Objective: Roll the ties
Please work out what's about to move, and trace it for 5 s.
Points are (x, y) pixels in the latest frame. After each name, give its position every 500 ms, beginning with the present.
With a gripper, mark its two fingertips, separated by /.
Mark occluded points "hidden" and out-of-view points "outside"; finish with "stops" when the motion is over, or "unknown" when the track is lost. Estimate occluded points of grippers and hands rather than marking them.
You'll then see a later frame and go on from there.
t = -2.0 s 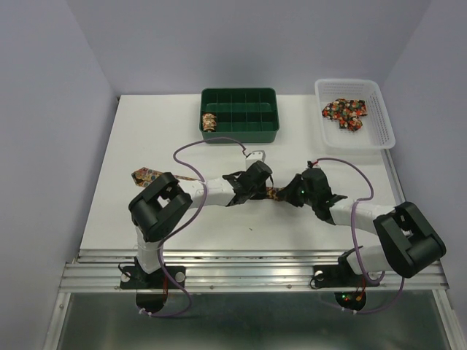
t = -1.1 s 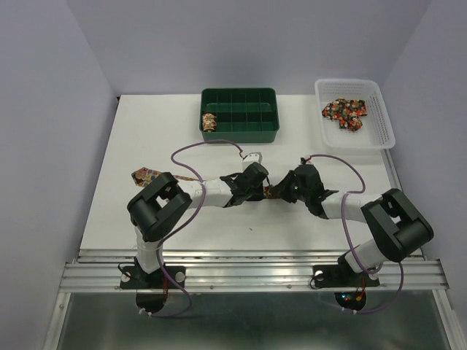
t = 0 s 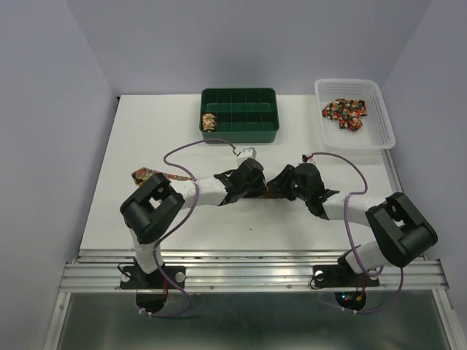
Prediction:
robot's left gripper: (258, 190)/(266, 189) (261, 190)/(271, 188) (262, 192)/(272, 190) (264, 191)/(271, 190) (265, 189)/(270, 188) (262, 190)/(267, 189) (261, 185)/(270, 184) (273, 174)/(282, 173) (274, 179)/(279, 179) stops
robot's right gripper: (267, 183)/(274, 187) (267, 181)/(275, 187) (266, 181)/(275, 187) (267, 181)/(275, 187) (268, 179)/(277, 186) (274, 181)/(282, 188) (282, 176)/(292, 183) (290, 184)/(299, 190) (288, 183)/(294, 187) stops

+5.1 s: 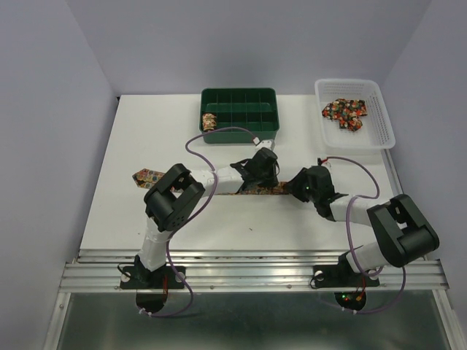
robot's left gripper: (274, 182)/(277, 182) (272, 183)/(276, 183) (269, 181)/(276, 181) (271, 187)/(278, 187) (266, 201)/(273, 202) (266, 191)/(273, 191) (272, 194)/(272, 194) (268, 195)/(278, 197) (263, 195)/(273, 197) (268, 193)/(272, 195) (269, 192)/(269, 192)

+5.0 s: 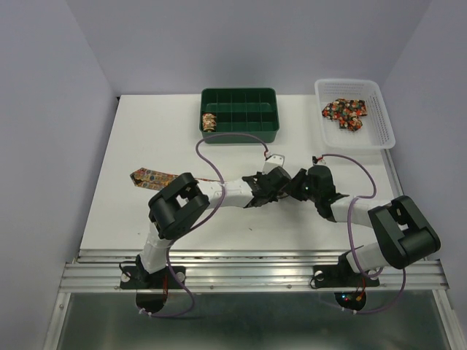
multicolored patterned tie: (202, 185) (202, 185) (202, 185) (202, 185) (202, 185) (200, 185) (198, 184) (193, 184) (187, 183) stops
robot's left gripper: (269, 192)/(269, 192) (270, 193)/(270, 193) (267, 195)/(274, 196) (276, 183)/(279, 184) (272, 186)/(272, 186) (273, 190)/(273, 190) (267, 189)/(267, 189) (262, 190)/(262, 190) (254, 189)/(254, 189) (246, 189)/(246, 189) (223, 187)/(223, 187)
robot's right gripper: (280, 187)/(281, 187) (280, 187)/(281, 187) (281, 188)/(281, 189) (281, 188)/(281, 189) (281, 187)/(282, 188) (277, 187)/(278, 187) (271, 181)/(272, 182) (259, 180)/(260, 180) (254, 179)/(255, 179) (252, 183)/(253, 183) (250, 186)/(251, 186)

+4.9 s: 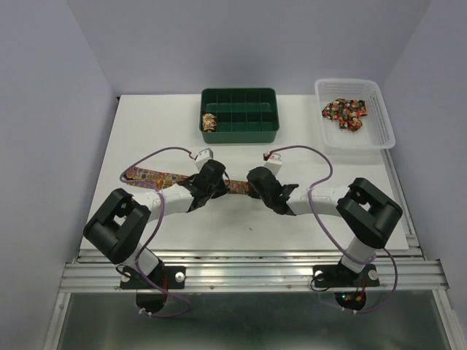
robot's left gripper: (227, 186)/(227, 186) (224, 189)/(224, 189) (222, 194)/(222, 194) (219, 190)/(219, 190) (225, 178)/(226, 178) (223, 190)/(224, 190) (231, 187)/(233, 187) (234, 185)/(240, 184) (236, 189)/(242, 188) (239, 185)/(244, 184) (240, 185)/(244, 184)
robot's right gripper: (251, 185)/(252, 185) (247, 184)/(248, 184) (246, 183)/(247, 184) (243, 183)/(248, 184) (239, 182)/(250, 184) (237, 179)/(249, 185) (237, 174)/(249, 186) stops

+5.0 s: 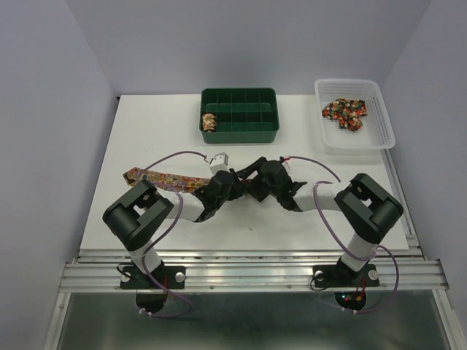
multicolored patterned tie: (188, 184) (189, 184) (189, 184) (189, 184) (194, 184) (202, 186) (210, 187) (223, 189) (238, 188) (244, 187) (244, 187)
robot's left gripper: (240, 185)/(244, 184) (241, 184)/(243, 184) (242, 184)/(244, 184) (242, 185)/(244, 184) (243, 185)/(245, 185) (245, 187)/(248, 186) (238, 186)/(242, 185) (220, 188)/(224, 186) (218, 188)/(222, 187) (220, 191)/(224, 190) (221, 191)/(223, 190)
robot's right gripper: (236, 173)/(246, 187) (239, 172)/(248, 187) (257, 168)/(272, 178) (253, 180)/(266, 185) (252, 183)/(260, 186) (261, 185)/(262, 186) (276, 183)/(278, 183) (288, 182)/(290, 182) (302, 173)/(304, 173) (306, 174)/(308, 173) (294, 180)/(296, 178)

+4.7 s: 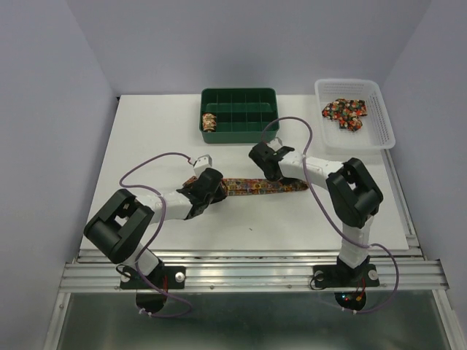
multicolored patterned tie: (244, 187) (243, 187) (242, 187) (240, 186) (236, 184) (234, 182) (237, 182) (246, 183) (260, 183) (269, 182) (273, 181)
robot's left gripper: (220, 191)/(224, 190) (221, 191)/(224, 190) (224, 190)/(226, 190) (227, 190)/(229, 190) (241, 187)/(244, 186) (251, 185)/(261, 183) (263, 181)/(273, 179) (268, 181)/(277, 180) (273, 180)/(277, 179) stops
robot's right gripper: (301, 177)/(303, 176) (289, 183)/(291, 182) (283, 188)/(286, 187) (276, 187)/(288, 185) (262, 175)/(282, 181) (264, 167)/(279, 181) (268, 166)/(280, 183) (271, 163)/(282, 181) (270, 162)/(280, 179) (281, 160)/(297, 174) (286, 172)/(304, 178)

